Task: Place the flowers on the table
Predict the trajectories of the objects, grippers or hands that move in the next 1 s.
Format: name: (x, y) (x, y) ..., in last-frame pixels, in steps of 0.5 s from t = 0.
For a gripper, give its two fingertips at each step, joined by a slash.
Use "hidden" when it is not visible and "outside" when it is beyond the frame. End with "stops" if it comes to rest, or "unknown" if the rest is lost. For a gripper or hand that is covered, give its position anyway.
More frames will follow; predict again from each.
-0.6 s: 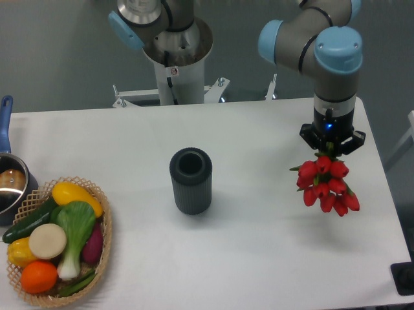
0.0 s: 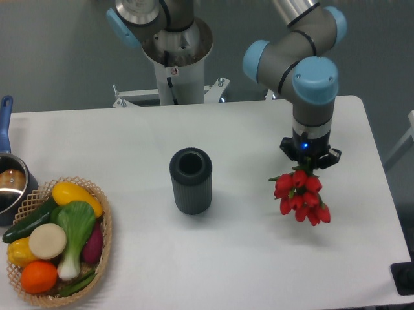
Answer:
red tulip bouquet: (302, 194) (281, 205) (258, 214)
robot gripper: (303, 169)/(314, 171) (285, 182)/(296, 185) (268, 188)/(291, 195)

